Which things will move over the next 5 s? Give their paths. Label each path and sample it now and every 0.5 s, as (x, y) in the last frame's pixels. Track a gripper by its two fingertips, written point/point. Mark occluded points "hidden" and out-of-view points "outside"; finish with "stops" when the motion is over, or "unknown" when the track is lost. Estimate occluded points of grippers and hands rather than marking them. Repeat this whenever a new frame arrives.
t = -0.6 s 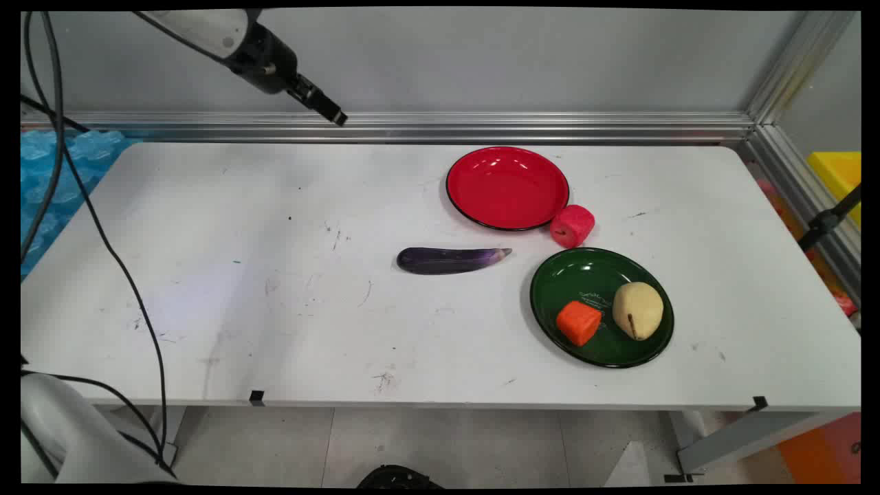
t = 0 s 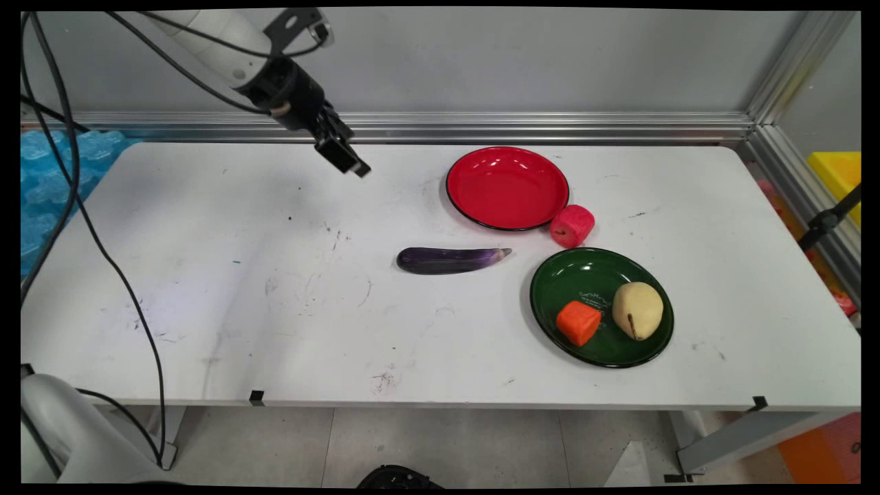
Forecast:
orange carrot piece: (579, 322) (579, 322) (579, 322) (579, 322) (579, 322) (579, 322) (579, 322) (580, 314) (582, 301) (558, 269) (516, 262)
black robot gripper: (366, 175)/(351, 135) (409, 208)/(402, 163) (452, 242)/(452, 191) (505, 263)/(505, 212) (540, 292)/(545, 243) (562, 327)/(570, 276) (575, 342)/(581, 297) (579, 335)/(584, 297) (580, 322)/(586, 289) (560, 291)/(565, 258) (521, 285)/(524, 251)

